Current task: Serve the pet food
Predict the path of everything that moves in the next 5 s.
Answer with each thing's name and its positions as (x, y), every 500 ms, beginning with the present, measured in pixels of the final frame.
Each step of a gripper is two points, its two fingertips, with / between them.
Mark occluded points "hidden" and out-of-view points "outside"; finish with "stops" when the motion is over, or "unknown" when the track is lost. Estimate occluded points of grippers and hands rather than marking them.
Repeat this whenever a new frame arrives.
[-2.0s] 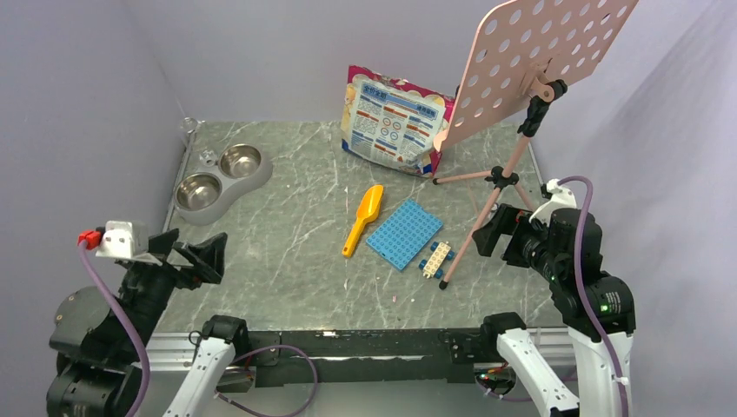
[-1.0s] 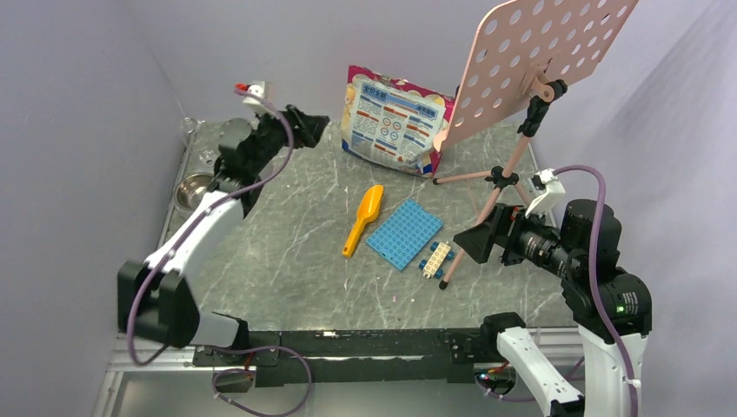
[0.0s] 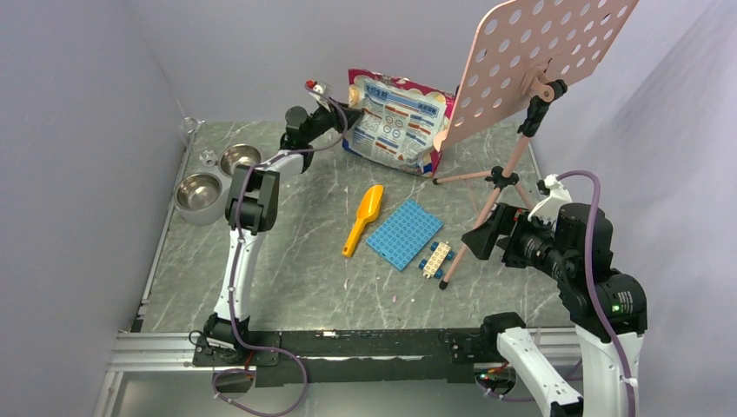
pet food bag: (396, 123) (379, 123) (302, 148) (271, 185) (267, 194) (267, 194) (267, 194) (268, 194) (274, 197) stops
robot's left gripper: (361, 111)/(364, 113) (346, 126)/(346, 126) (269, 179)/(269, 179) (263, 237)/(263, 237) (234, 248)/(238, 248) (207, 185)/(245, 178) (231, 182)/(248, 180) (246, 183)/(246, 183) (261, 190)/(261, 190) (281, 192)/(281, 192) (277, 195)/(277, 195)
robot's right gripper: (464, 234)/(497, 240) (468, 233)/(501, 241) (458, 240)/(490, 245) (435, 258)/(461, 258) (391, 263)/(414, 257) (290, 272)/(325, 253) (288, 252)/(324, 234) (293, 244)/(329, 228) (302, 236)/(338, 222) (306, 206)/(343, 200) (283, 183)/(311, 189)

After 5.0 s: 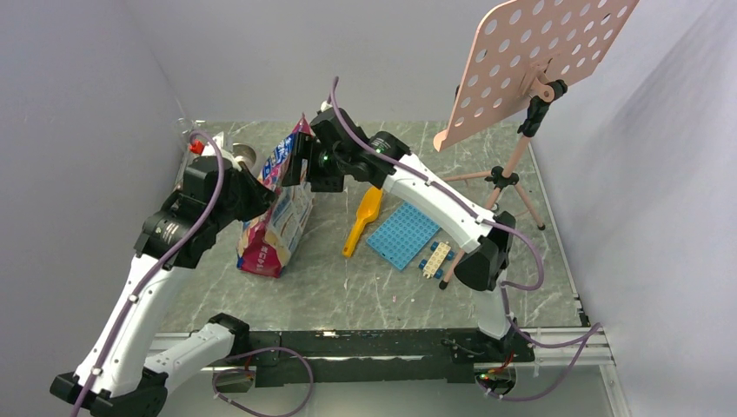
robot's left gripper: (277, 195)/(277, 195) (269, 194)/(277, 192) (209, 188)/(226, 180) (205, 204)/(222, 194) (229, 206)/(248, 194) (253, 199)/(276, 184) (276, 188)/(294, 180) (293, 172)/(293, 172) (268, 174)/(275, 171) (224, 197)/(235, 193) (224, 199)/(239, 194)
robot's right gripper: (283, 184)/(311, 189) (274, 180)/(299, 186) (255, 186)/(283, 191) (248, 201)/(249, 201) (264, 205)/(264, 205) (278, 208)/(278, 208) (282, 209)/(282, 209) (295, 194)/(295, 194) (282, 185)/(292, 187) (262, 197)/(273, 200) (254, 199)/(266, 202)

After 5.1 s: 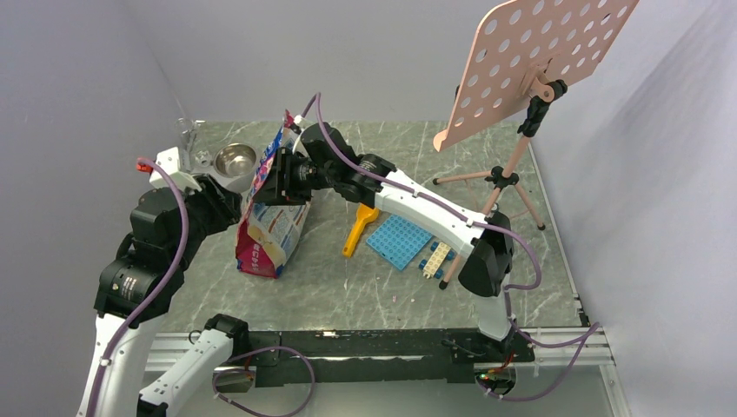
robot's left gripper: (224, 199)/(240, 194) (225, 199)/(242, 193) (226, 200)/(244, 195) (235, 201)/(254, 194) (235, 200)/(259, 193) (229, 198)/(253, 188) (230, 196)/(257, 185) (238, 197)/(245, 195) (237, 197)/(237, 197) (240, 199)/(240, 199) (240, 203)/(240, 203)

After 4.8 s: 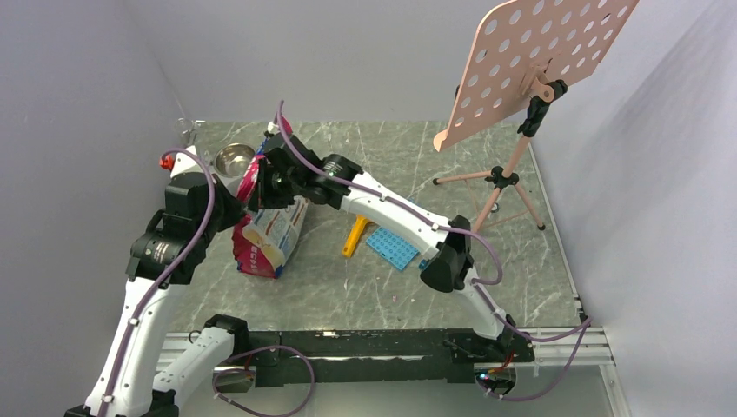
pet food bag: (269, 198) (278, 204) (284, 208) (285, 208) (284, 208) (283, 208) (284, 211) (286, 217) (287, 217) stops
robot's left gripper: (239, 203)/(239, 203) (263, 206)/(263, 206) (267, 213)/(269, 211) (253, 192)/(273, 185) (264, 204)/(287, 199) (267, 207)/(267, 207) (266, 209)/(266, 209) (260, 217)/(267, 214) (242, 196)/(273, 185) (259, 192)/(259, 192) (260, 195)/(260, 195)
robot's right gripper: (253, 205)/(253, 205) (291, 204)/(291, 204) (300, 197)/(300, 197) (294, 198)/(294, 198) (292, 198)/(292, 198) (279, 206)/(287, 205) (276, 204)/(277, 203) (298, 201)/(298, 201) (295, 205)/(295, 205) (312, 202)/(312, 202) (311, 184)/(344, 163)

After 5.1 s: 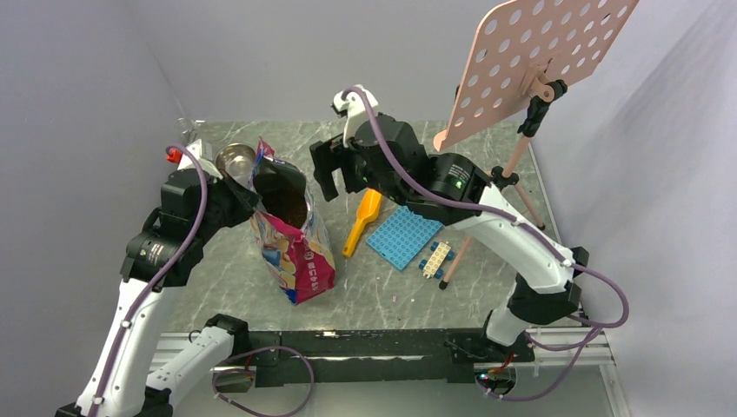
yellow plastic scoop: (364, 217) (364, 217) (364, 217) (364, 217) (355, 215) (343, 214) (338, 205) (323, 151) (308, 97) (291, 87) (279, 101)
robot's left gripper: (259, 196)/(259, 196) (240, 205)/(254, 198) (215, 212)/(234, 203) (214, 216)/(234, 207) (213, 215)/(235, 206) (212, 203)/(233, 195) (215, 206)/(236, 198) (224, 189)/(238, 181) (266, 150)/(277, 150) (295, 153)/(298, 162) (296, 154)/(297, 164)
robot's right gripper: (316, 173)/(354, 154) (356, 179)/(390, 173) (350, 229)/(380, 227) (355, 229)/(381, 232) (360, 222)/(360, 222) (347, 217)/(365, 215) (337, 230)/(352, 227) (332, 182)/(334, 182) (325, 102)/(328, 101) (292, 130)/(293, 129) (284, 141)/(285, 140)

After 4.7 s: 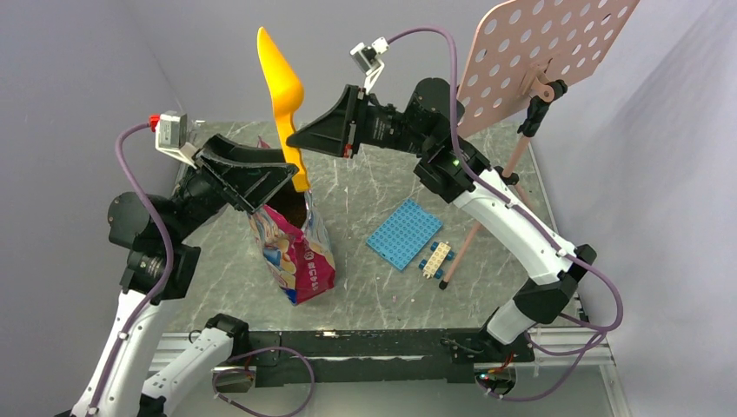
yellow plastic scoop: (283, 100) (276, 102) (261, 128) (253, 161) (256, 186) (277, 191) (288, 174) (287, 181) (293, 181) (296, 188) (297, 194)
robot's left gripper: (295, 151)/(297, 161) (303, 160)/(303, 164) (275, 182)/(279, 185) (244, 214)/(250, 217) (236, 235)/(242, 239) (249, 233)/(268, 244) (270, 214)/(274, 219) (253, 213)/(257, 223) (268, 214)/(272, 219) (271, 215)/(278, 223) (285, 217)/(288, 221)
robot's right gripper: (288, 137)/(289, 136) (278, 143)/(279, 142) (279, 149)/(298, 145) (262, 166)/(290, 153) (262, 147)/(279, 144) (288, 151)/(289, 150) (311, 134)/(311, 134) (311, 143)/(312, 143) (315, 141)/(315, 141) (317, 148)/(317, 148) (317, 149)/(318, 148)

